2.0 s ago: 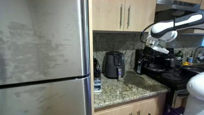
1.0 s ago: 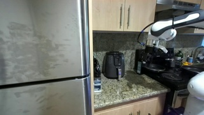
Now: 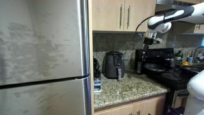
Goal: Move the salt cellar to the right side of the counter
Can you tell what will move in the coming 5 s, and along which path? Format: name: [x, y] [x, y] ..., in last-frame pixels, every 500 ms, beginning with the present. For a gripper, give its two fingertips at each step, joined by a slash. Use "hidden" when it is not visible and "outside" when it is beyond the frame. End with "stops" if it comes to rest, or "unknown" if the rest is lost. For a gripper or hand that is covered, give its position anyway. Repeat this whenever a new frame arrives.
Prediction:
clear salt container with blue and white label: [98, 85] [98, 85] [98, 85] [98, 85] [98, 85] [98, 85] [98, 85] [98, 85] [98, 84] [99, 81] [105, 72]
gripper: [144, 56]/[143, 56] [134, 72]/[136, 73] [129, 76]/[132, 78] [108, 74]/[109, 78] [104, 70]/[104, 75] [99, 69]/[97, 73] [99, 73]/[96, 76] [98, 74]/[95, 77] [97, 75]/[95, 77] [98, 75]/[96, 77] [103, 63]/[101, 65]

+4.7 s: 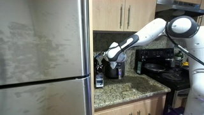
clear salt container with blue and white label: [99, 80] [109, 65] [118, 61] [126, 57] [133, 56] [146, 55] [154, 57] [150, 64] [149, 70] [151, 73] [148, 73]
gripper: [99, 71]/[97, 73] [110, 57]/[107, 58] [114, 54]/[111, 55] [128, 47]/[124, 47] [133, 48]/[129, 48] [150, 48]/[145, 49] [157, 48]/[152, 48] [152, 61]/[147, 61] [151, 64]/[146, 63] [155, 67]/[149, 67] [150, 67]/[145, 67]

